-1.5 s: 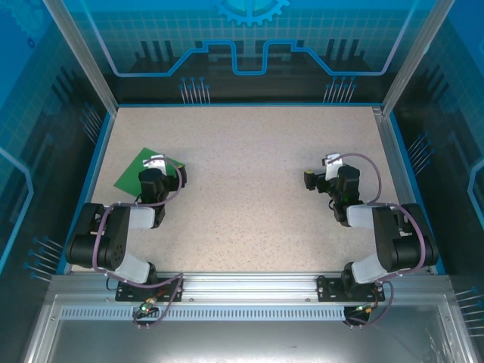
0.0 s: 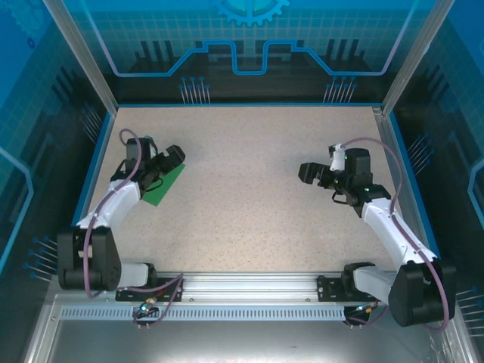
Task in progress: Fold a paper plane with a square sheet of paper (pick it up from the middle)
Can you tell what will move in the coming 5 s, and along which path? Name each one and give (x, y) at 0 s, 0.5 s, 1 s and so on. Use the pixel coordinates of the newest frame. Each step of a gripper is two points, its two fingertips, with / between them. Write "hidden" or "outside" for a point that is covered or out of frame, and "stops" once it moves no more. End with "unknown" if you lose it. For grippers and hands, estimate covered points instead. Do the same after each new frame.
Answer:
green square paper sheet: (150, 175) (150, 175) (151, 176) (207, 183) (210, 184) (216, 187) (231, 194) (242, 197) (250, 198) (259, 198) (259, 197)
robot's left gripper: (159, 169)/(179, 155) (161, 177)/(180, 162) (161, 188)/(179, 171) (216, 193)/(227, 173) (195, 179)/(208, 158) (163, 185)/(179, 166) (169, 180)/(185, 165) (177, 188)/(191, 174) (189, 195)/(204, 184) (204, 203)/(221, 194) (206, 204)/(223, 195)
robot's right gripper: (301, 169)/(323, 173) (275, 184)/(296, 186) (266, 185)/(288, 187) (266, 190)/(288, 192) (242, 193)/(264, 194) (201, 193)/(221, 194) (212, 203)/(232, 201) (255, 207)/(274, 202) (242, 197)/(263, 197) (252, 196)/(273, 198) (252, 199)/(271, 195)

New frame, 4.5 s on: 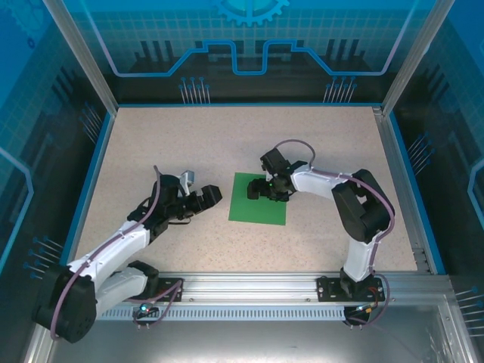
robot's left gripper: (204, 203)/(221, 194) (206, 203)/(223, 195) (204, 198)/(222, 190) (198, 194)/(217, 186) (189, 197)/(209, 187) (192, 200)/(212, 190) (197, 201)/(217, 193) stops
robot's right gripper: (252, 196)/(273, 198) (252, 199)/(271, 195) (249, 196)/(273, 190) (252, 201)/(278, 195) (252, 202)/(277, 198) (247, 198)/(273, 195) (253, 202)/(279, 200) (254, 203)/(280, 201) (245, 201)/(271, 198) (245, 205)/(271, 200) (248, 196)/(273, 194)

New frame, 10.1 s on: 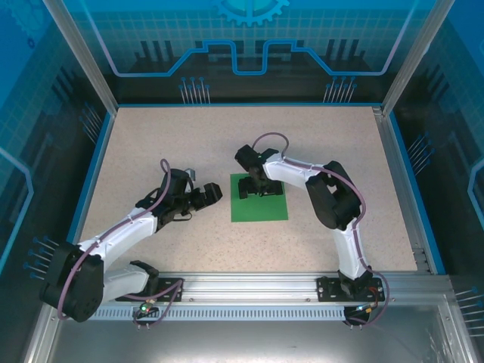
green square paper sheet: (259, 197) (258, 197) (259, 197) (248, 191) (241, 190) (247, 195) (253, 198) (254, 199) (257, 198) stops
robot's left gripper: (198, 203)/(219, 193) (199, 202)/(219, 193) (199, 202)/(219, 193) (202, 197)/(220, 186) (217, 196)/(231, 184) (225, 201)/(238, 190) (230, 202)/(241, 193) (241, 201)/(248, 196) (250, 194)/(250, 193) stops
robot's right gripper: (248, 196)/(272, 194) (248, 196)/(271, 194) (254, 196)/(265, 194) (250, 184)/(258, 187) (242, 186)/(248, 191) (249, 191)/(261, 198) (256, 194)/(270, 200) (258, 196)/(272, 202) (261, 197)/(274, 205) (265, 192)/(277, 199) (264, 197)/(274, 203)

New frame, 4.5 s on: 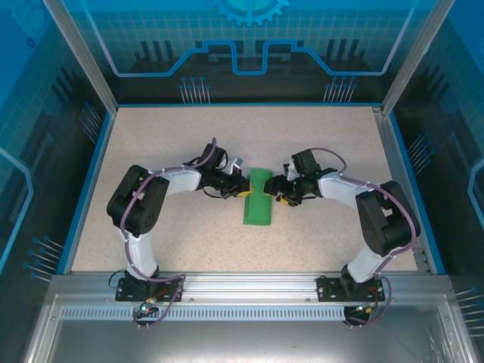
robot's left gripper: (252, 192)/(252, 192) (252, 192)/(252, 192) (248, 194)/(254, 190) (232, 187)/(241, 183) (229, 189)/(238, 185) (229, 189)/(238, 185) (233, 188)/(239, 185) (244, 195)/(244, 195) (249, 197)/(249, 197) stops
robot's right gripper: (265, 192)/(277, 199) (264, 197)/(274, 203) (264, 197)/(274, 202) (259, 196)/(273, 201) (259, 197)/(273, 201) (258, 198)/(273, 201) (258, 199)/(274, 201) (258, 199)/(273, 202) (259, 199)/(274, 202) (258, 199)/(273, 202) (267, 186)/(275, 189)

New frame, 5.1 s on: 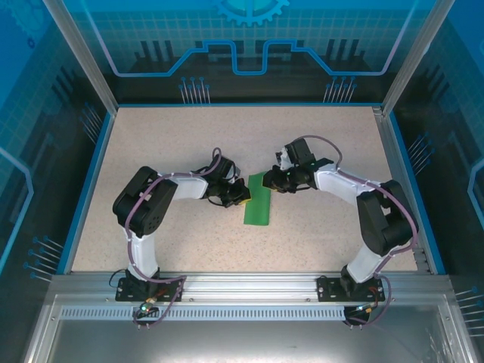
robot's right gripper: (263, 185)/(266, 186) (261, 198)/(261, 198) (263, 201)/(263, 201) (267, 206)/(267, 206) (267, 204)/(267, 204) (265, 207)/(265, 207) (267, 212)/(267, 212) (265, 215)/(265, 215) (266, 216)/(266, 216) (267, 222)/(267, 222) (266, 222)/(266, 222)

